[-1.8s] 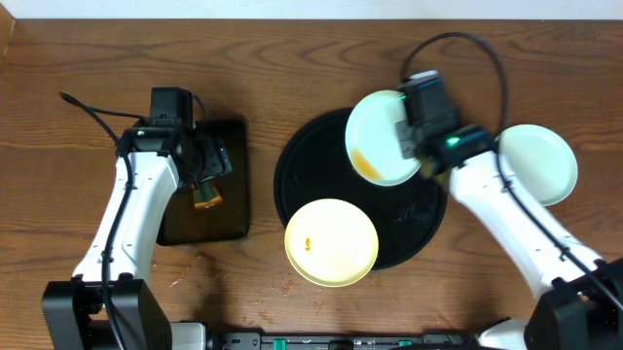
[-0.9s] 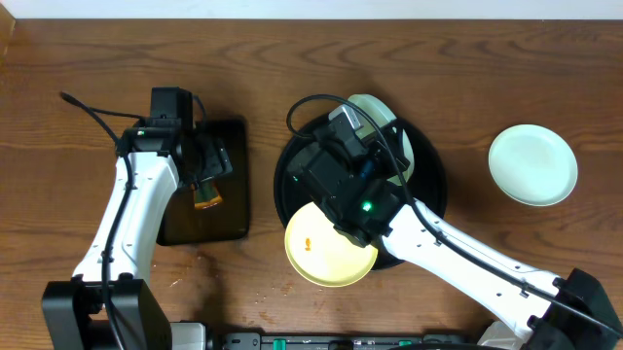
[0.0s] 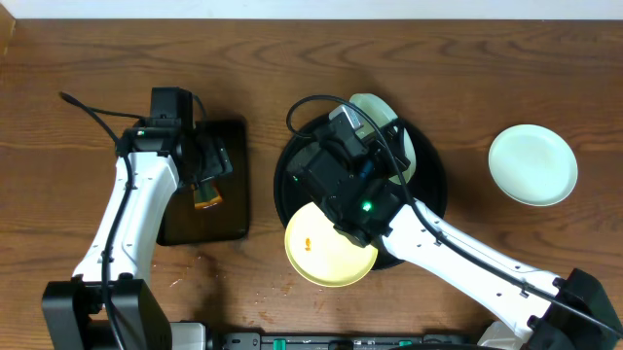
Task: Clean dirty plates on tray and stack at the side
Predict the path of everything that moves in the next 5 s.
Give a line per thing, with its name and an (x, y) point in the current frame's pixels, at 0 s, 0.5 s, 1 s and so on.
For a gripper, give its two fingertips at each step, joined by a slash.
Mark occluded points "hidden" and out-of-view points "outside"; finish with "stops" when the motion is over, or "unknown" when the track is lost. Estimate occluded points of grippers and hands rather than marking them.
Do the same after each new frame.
stained pale green plate: (382, 139) (382, 138) (393, 138) (460, 141) (543, 154) (529, 160) stops
yellow plate: (331, 242) (331, 242) (331, 242) (331, 242) (331, 242) (331, 242) (331, 242) (342, 240) (348, 239) (354, 227) (365, 207)
robot's right gripper: (398, 123)/(398, 123) (401, 118)/(401, 118) (415, 124)/(415, 124) (515, 145)/(515, 145) (580, 184)/(580, 184) (552, 144)/(567, 160) (384, 194)/(404, 189) (360, 251)/(376, 247) (377, 239)/(396, 235) (389, 235)/(389, 235) (410, 194)/(410, 194)

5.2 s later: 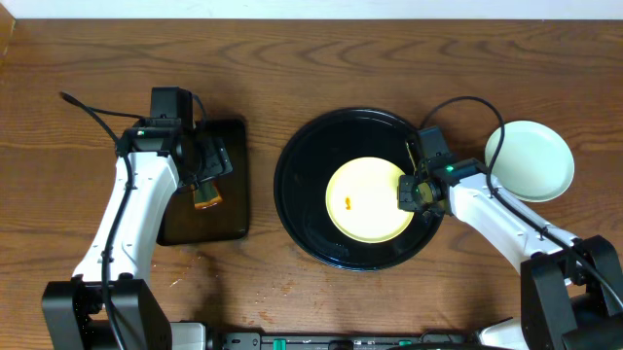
orange and green sponge: (205, 192) (205, 192) (205, 192) (205, 192) (207, 193) (209, 196) (210, 199) (210, 202) (238, 188) (293, 167) (330, 182)
robot's left gripper: (183, 177)/(223, 166) (187, 181)/(227, 170) (194, 189)/(233, 177) (196, 193)/(208, 189) (201, 195)/(216, 191) (195, 179)/(209, 176) (192, 183)/(216, 178) (208, 198)/(211, 198) (221, 172)/(223, 172) (318, 163)/(320, 163) (372, 189)/(374, 189)
robot's right gripper: (409, 198)/(416, 199) (403, 189)/(408, 187) (412, 188)/(412, 188) stops

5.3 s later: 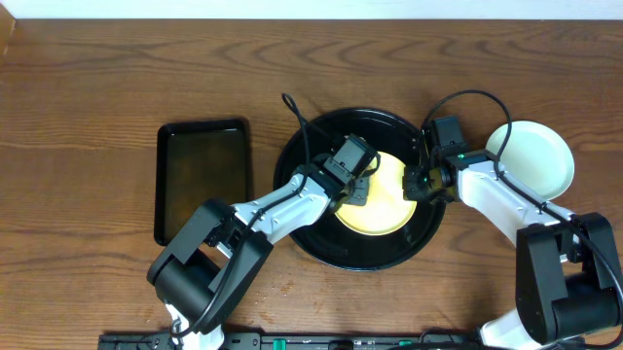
yellow plate: (373, 193) (371, 192) (370, 192) (368, 192) (367, 192) (366, 194) (365, 194) (364, 193) (364, 192) (365, 186) (366, 178)
orange and green sponge: (351, 192) (325, 152) hidden hidden (206, 208) stops
robot's left gripper: (349, 183)/(351, 183) (315, 161)/(316, 162) (237, 159)/(239, 159) (191, 194)/(195, 193) (212, 183)/(236, 176) (246, 180)/(277, 180) (237, 180)/(276, 179) stops
robot's right gripper: (413, 189)/(413, 189) (411, 190)/(411, 190) (411, 191)/(411, 191) (411, 191)/(411, 191) (407, 193)/(409, 193) (400, 193)/(400, 193) (411, 144)/(411, 144) (408, 174)/(419, 173) (399, 184)/(399, 184) (415, 168)/(415, 168) (411, 149)/(411, 149)

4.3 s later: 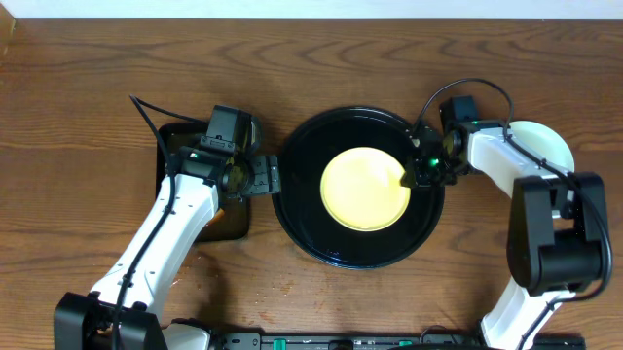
yellow plate: (365, 189) (366, 181) (367, 173) (369, 167) (372, 166) (367, 175) (366, 177) (368, 172) (380, 160) (378, 161) (401, 157)
robot's right gripper: (403, 182)/(403, 182) (411, 152)/(411, 152) (396, 151)/(396, 151) (391, 151)/(391, 151) (392, 150)/(392, 150) (375, 157)/(375, 157) (376, 156)/(376, 156) (375, 154)/(375, 154) (394, 144)/(394, 144) (392, 145)/(392, 145) (412, 141)/(412, 141)

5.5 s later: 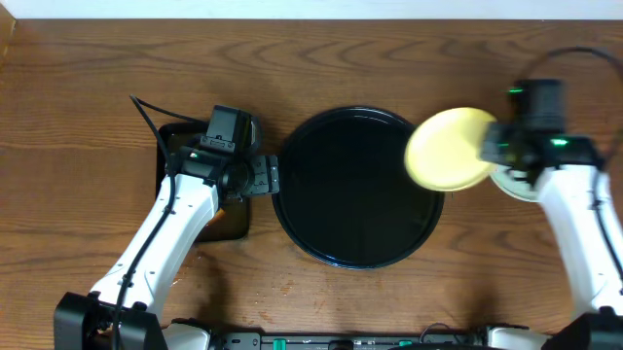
stained pale green plate: (529, 160) (532, 159) (533, 159) (533, 159) (533, 159) (533, 159) (533, 159) (533, 159) (533, 159) (537, 155) (541, 150)
pale green plate: (530, 162) (532, 161) (533, 161) (533, 161) (533, 161) (533, 161) (533, 161) (533, 161) (533, 161) (537, 157) (541, 152)
yellow plate: (452, 149) (502, 174) (493, 200) (492, 220) (490, 232) (490, 236) (490, 236) (490, 236) (490, 236) (493, 230) (504, 204)
robot's right gripper: (503, 144)/(503, 144) (581, 173)/(581, 173) (544, 160)/(551, 167) (509, 167)/(518, 170) (503, 171)/(515, 172) (501, 171)/(518, 169) (500, 166)/(516, 174) (548, 209)/(564, 223) (523, 242)/(538, 256) (527, 259)/(527, 260) (519, 242)/(519, 242)

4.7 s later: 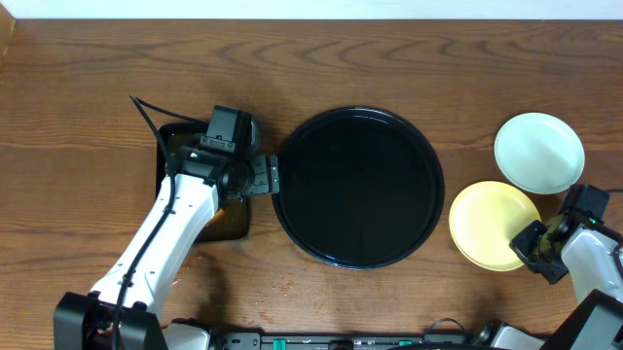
yellow plate: (495, 226) (509, 190) (523, 158) (540, 152) (544, 144) (544, 143) (542, 149) stops
robot's right gripper: (528, 258)/(528, 258) (528, 215)/(528, 215) (561, 186)/(561, 186) (570, 184)/(570, 184) (580, 165)/(588, 177) (553, 164)/(556, 166) (523, 174)/(523, 174) (484, 140)/(502, 148) (423, 176)/(466, 161) (439, 178)/(490, 167) (438, 212)/(488, 203)

